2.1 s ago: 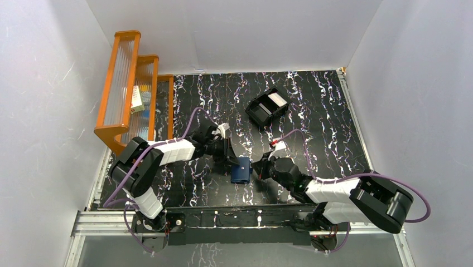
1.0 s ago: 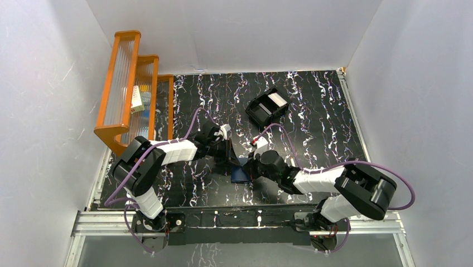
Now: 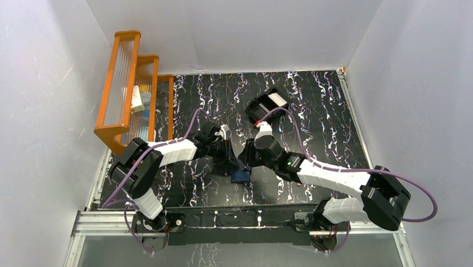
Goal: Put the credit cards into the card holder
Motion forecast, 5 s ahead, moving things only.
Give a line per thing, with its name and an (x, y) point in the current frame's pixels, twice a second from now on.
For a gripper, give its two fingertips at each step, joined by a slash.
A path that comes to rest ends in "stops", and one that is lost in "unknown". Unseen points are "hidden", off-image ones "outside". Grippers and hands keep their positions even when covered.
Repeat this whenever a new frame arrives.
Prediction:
robot's right gripper: (240, 156)/(244, 156) (247, 163)/(249, 163) (246, 165)/(248, 165) (246, 167)/(248, 167) (243, 167)/(244, 167) (246, 168)/(249, 168) (246, 167)/(247, 167) stops

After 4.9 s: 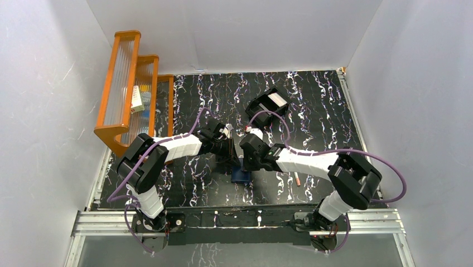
robot's left gripper: (238, 165)/(240, 164) (238, 165)/(240, 164) (238, 166)/(240, 165) (238, 166)/(241, 165) (232, 166)/(235, 165) (226, 174)/(229, 173) (233, 178)/(235, 177) (238, 176)/(240, 175) (238, 176)/(239, 175) (234, 163)/(239, 162) (197, 129)/(219, 128)
robot's right gripper: (244, 168)/(244, 168) (246, 169)/(246, 169) (246, 171)/(246, 171) (244, 174)/(244, 174) (241, 172)/(241, 172) (243, 165)/(244, 165) (244, 170)/(248, 170) (248, 173)/(251, 173) (249, 175)/(251, 175) (250, 158)/(259, 157) (267, 134)/(288, 134)

